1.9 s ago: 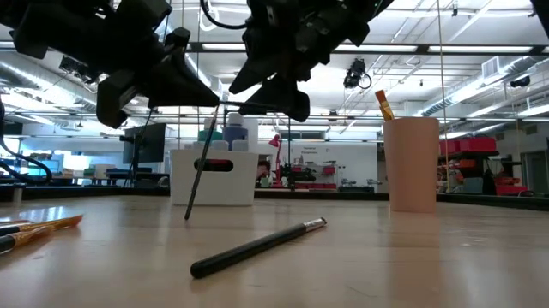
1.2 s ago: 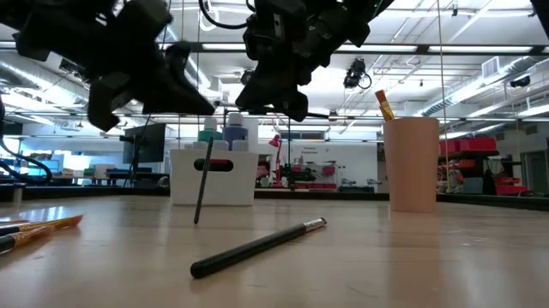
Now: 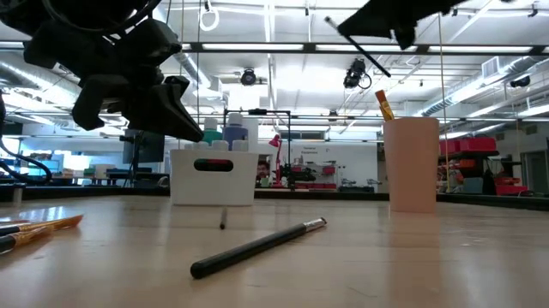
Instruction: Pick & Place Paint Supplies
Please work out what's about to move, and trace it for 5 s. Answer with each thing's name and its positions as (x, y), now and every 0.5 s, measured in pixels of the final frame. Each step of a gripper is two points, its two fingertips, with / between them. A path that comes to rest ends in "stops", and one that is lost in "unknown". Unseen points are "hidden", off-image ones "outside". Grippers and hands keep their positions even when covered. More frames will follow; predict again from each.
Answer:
thin black paintbrush: (224, 217) (244, 218) (265, 218) (283, 218) (294, 218) (300, 218) stops
small black paintbrush: (358, 46) (375, 86) (392, 125) (402, 149) stops
robot's left gripper: (201, 137)/(199, 137) (201, 136)/(200, 137) (201, 136)/(200, 137) (211, 121)/(210, 120) (165, 107)/(166, 95) (102, 130)/(102, 123) (42, 174)/(41, 172) (36, 172)/(39, 171) (15, 214)/(14, 216) (37, 218)/(37, 219) (38, 212)/(38, 212)
robot's right gripper: (339, 29)/(339, 29) (375, 81)/(375, 82) (379, 90)/(380, 92) outside/(378, 5) (366, 0)/(366, 6) outside outside outside stops

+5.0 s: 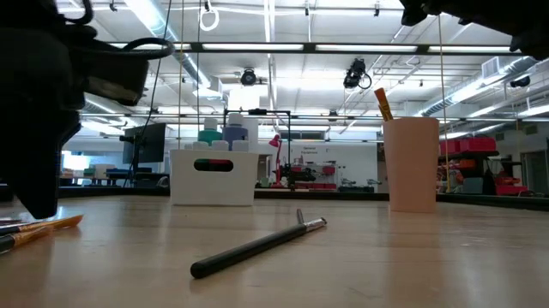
fine paintbrush with gold ferrule: (10, 222) (10, 222) (10, 222) (10, 222) (90, 144) (156, 81) (211, 31) (218, 30) (250, 32) (317, 38) (383, 44)
robot's left gripper: (38, 212)/(38, 212) (35, 211)/(32, 213) (11, 223)/(10, 226) (31, 221)/(31, 221) (154, 103)/(154, 103) outside outside outside outside outside outside
robot's right gripper: outside outside outside outside outside outside outside outside outside outside (367, 16)/(367, 16)

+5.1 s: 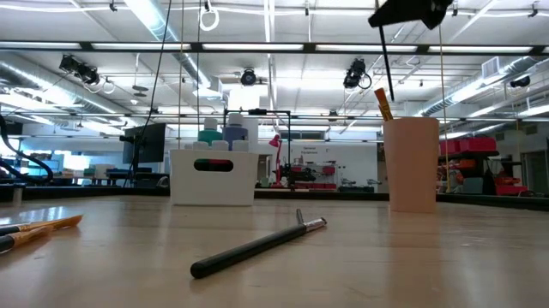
fine paintbrush with gold ferrule: (384, 50) (394, 89) (405, 121) hidden hidden hidden hidden hidden hidden hidden hidden
black paintbrush with gold ferrule: (38, 226) (38, 226) (38, 226) (38, 226) (38, 226) (37, 226) (34, 226) (36, 217) (88, 166) (183, 69) (259, 18)
robot's left gripper: outside outside outside (225, 10)/(226, 1) (113, 126)/(112, 119) (88, 173)/(97, 163) (62, 223)/(73, 222) (76, 223)/(77, 223) (153, 141)/(154, 141) (222, 21)/(222, 21) outside
robot's right gripper: (370, 23)/(370, 23) (379, 68)/(379, 68) (388, 105)/(388, 105) (378, 92)/(377, 93) (355, 10)/(353, 19) (356, 10)/(353, 18) (357, 11)/(354, 20) (357, 11)/(354, 20) (356, 9)/(353, 18) outside outside

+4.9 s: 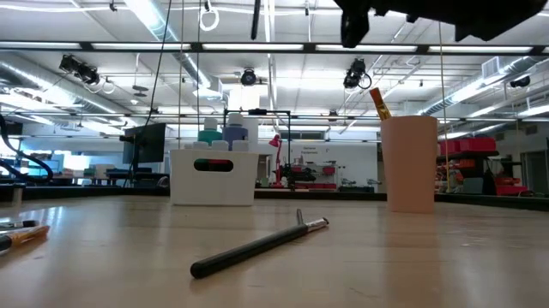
small black paintbrush: (400, 149) (400, 149) (400, 149) (400, 149) (400, 149) (400, 149) (413, 150) stops
black paintbrush with gold ferrule: (256, 17) (270, 22) (288, 27) (312, 31) (362, 49) (386, 82) (412, 131) hidden hidden hidden hidden
pink cup: (409, 163) (409, 163) (409, 163) (409, 163) (409, 163) (409, 163) (424, 163) stops
robot's left gripper: outside outside outside outside outside outside outside (237, 45)/(239, 37) (36, 59)/(19, 44) outside outside
robot's right gripper: outside outside outside outside (351, 5)/(351, 5) (370, 51)/(370, 52) (391, 114)/(390, 114) (368, 85)/(368, 87) (358, 13)/(354, 20) (358, 18)/(354, 23) (359, 21)/(355, 26)

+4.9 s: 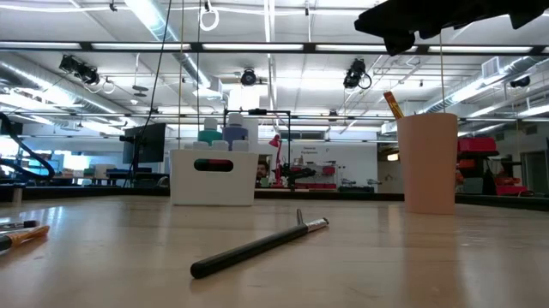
black-handled paintbrush: hidden hidden hidden hidden hidden hidden hidden (267, 10) (299, 10) (303, 29) (309, 42)
dark paintbrush with silver ferrule: (16, 225) (16, 225) (16, 225) (16, 225) (37, 223) (53, 222) stops
robot's right gripper: (359, 21)/(355, 26) (360, 24)/(356, 28) (365, 17)/(359, 22) (365, 17)/(359, 22) outside/(354, 0) outside outside outside outside outside outside

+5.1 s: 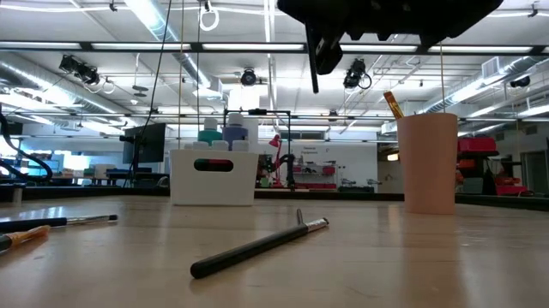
black-handled paintbrush: (311, 44) (339, 48) (383, 47) (415, 53) (417, 69) (416, 96) (417, 123) (415, 144) (415, 149) stops
robot's left gripper: outside outside (240, 20)/(238, 18) (224, 31)/(222, 28) (205, 43)/(202, 40) (204, 47)/(201, 43) (204, 46)/(201, 43) (204, 46)/(201, 43) (204, 46)/(202, 42) (207, 42)/(205, 36) (206, 72)/(205, 67)
robot's right gripper: (280, 3)/(280, 4) (310, 15)/(310, 15) (364, 8)/(364, 8) (391, 27)/(391, 28) (390, 48)/(390, 48) (384, 70)/(384, 70) (393, 107)/(393, 107) (384, 79)/(384, 81) (382, 9)/(382, 15) outside outside

